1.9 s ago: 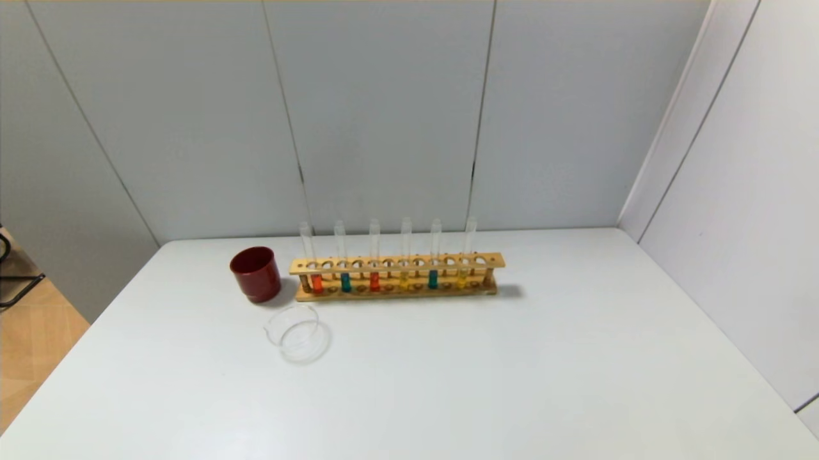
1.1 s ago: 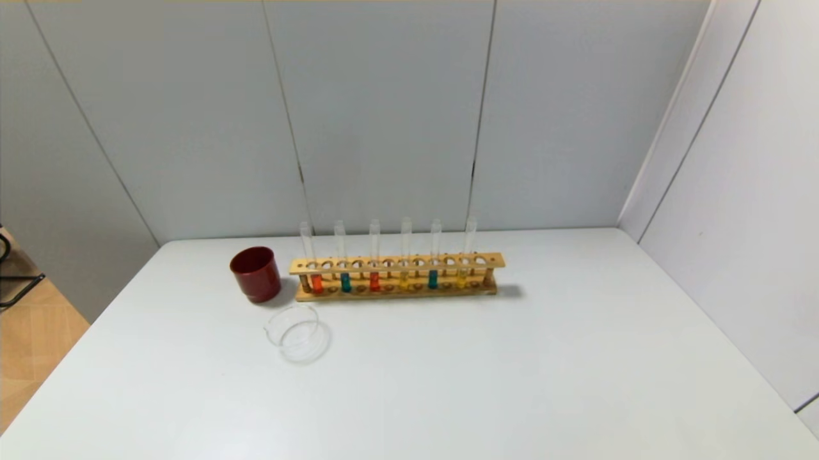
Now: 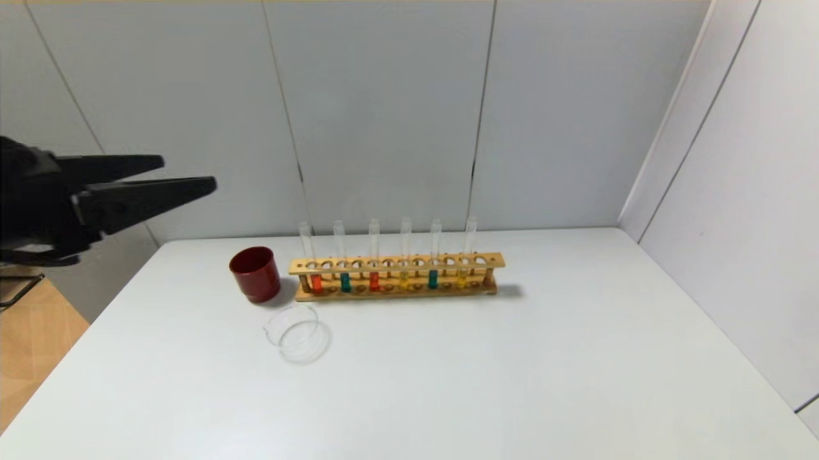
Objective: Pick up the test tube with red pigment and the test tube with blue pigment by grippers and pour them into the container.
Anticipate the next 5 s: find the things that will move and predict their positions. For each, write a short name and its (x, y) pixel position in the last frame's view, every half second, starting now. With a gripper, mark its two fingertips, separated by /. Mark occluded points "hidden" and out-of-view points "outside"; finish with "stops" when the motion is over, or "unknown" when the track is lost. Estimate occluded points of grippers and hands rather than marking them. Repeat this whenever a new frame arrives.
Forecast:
test tube with red pigment: (311, 258) (311, 258) (311, 258) (311, 258) (311, 258) (311, 258) (311, 258) (300, 251) (265, 233) (230, 214) (214, 238)
robot's left gripper: (147, 162)/(190, 180) (216, 199)/(250, 207) (242, 219)/(275, 226) (266, 233)/(299, 240) (280, 239)/(312, 246) (290, 241)/(322, 248) (309, 247)/(323, 250) (312, 239)/(318, 240) (293, 178)/(299, 179) (239, 165)/(246, 167) (219, 224)/(227, 227)

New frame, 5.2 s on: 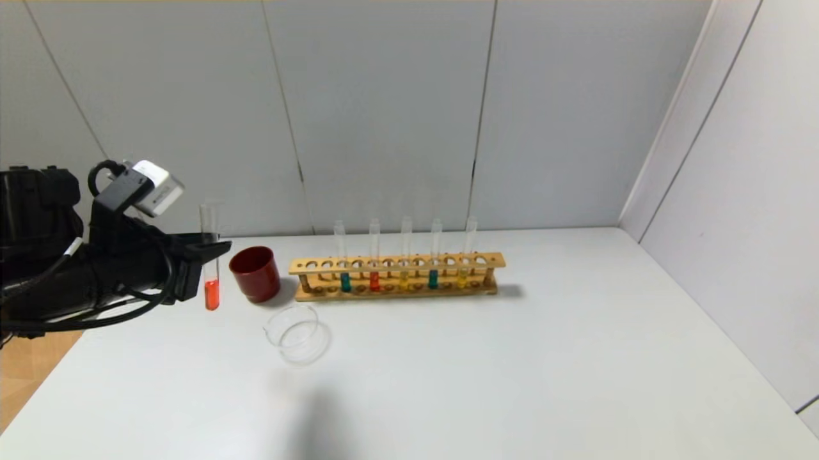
test tube with red pigment: (211, 256) (194, 288) (195, 295) (199, 300) (207, 303) (216, 307) (227, 310) (232, 312) (232, 314) (234, 308) (238, 308)
robot's left gripper: (218, 238)/(226, 242) (209, 279)/(215, 285) (210, 290)/(215, 297) (218, 297)/(222, 305) (222, 301)/(225, 310) (229, 307)/(231, 316) (243, 310)/(245, 319) (249, 315)/(250, 324) (246, 316)/(246, 325) (246, 308)/(246, 317) (251, 308)/(251, 316)

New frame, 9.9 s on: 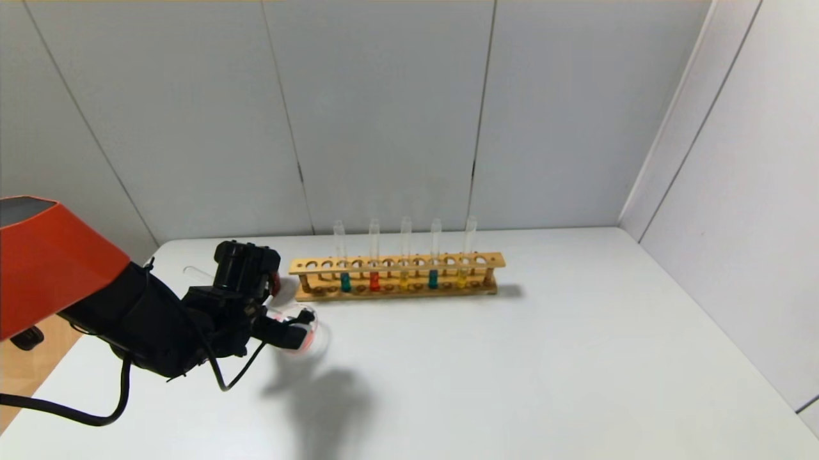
test tube with red pigment: (238, 294) (238, 290) (241, 291) (217, 282) (185, 262) (199, 214) (221, 220) (237, 219) (247, 231) (251, 238) (256, 248)
robot's left gripper: (254, 298)/(250, 306) (254, 295)/(249, 302) (257, 296)/(252, 303) (239, 277)/(237, 286) (213, 247)/(221, 253) (197, 204)/(207, 205) (222, 208)/(230, 209) (241, 209)/(249, 209) (251, 223)/(258, 223) (253, 233)/(261, 234) (246, 232)/(267, 234)

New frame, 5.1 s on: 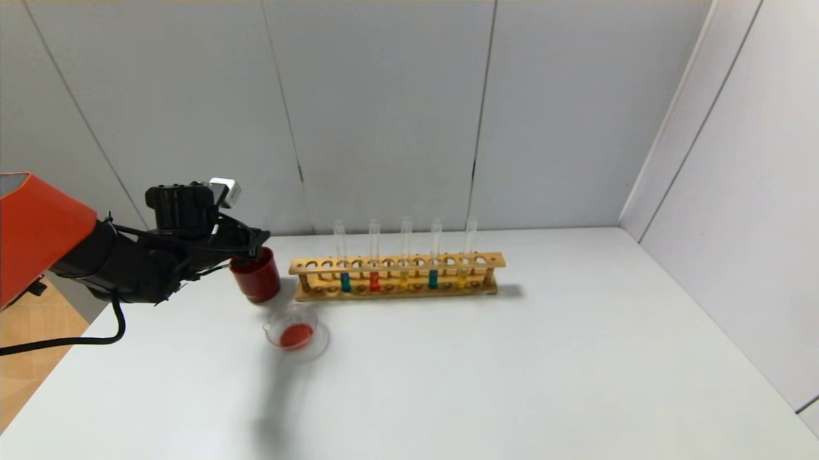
test tube with blue pigment: (343, 256) (343, 256) (343, 256) (343, 256) (343, 256) (343, 256) (343, 256) (343, 256) (343, 256) (342, 247) (339, 201)
robot's left gripper: (244, 232)/(269, 234) (219, 203)/(268, 208) (211, 211)/(242, 223) (246, 229)/(269, 250) (289, 237)/(310, 258) (315, 243)/(336, 262) (328, 244)/(349, 262) (335, 244)/(355, 261) (342, 248)/(350, 254) (346, 245)/(350, 247) (343, 196)/(347, 199)

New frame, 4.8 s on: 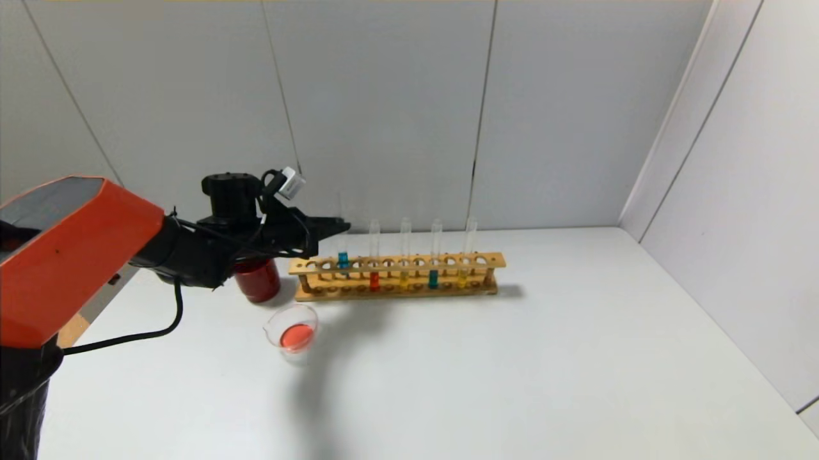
test tube with blue pigment: (342, 233) (334, 155) (283, 198) (229, 250) (175, 302) (188, 315) (204, 320) (215, 316) (220, 314) (225, 313) (230, 312)
robot's left gripper: (345, 224)/(348, 226) (335, 141)/(339, 144) (272, 145)/(276, 149) (202, 241)/(206, 248) (187, 293)/(191, 302) (202, 312)/(204, 321) (220, 318)/(222, 327) (228, 312)/(229, 321) (239, 309)/(239, 318) stops

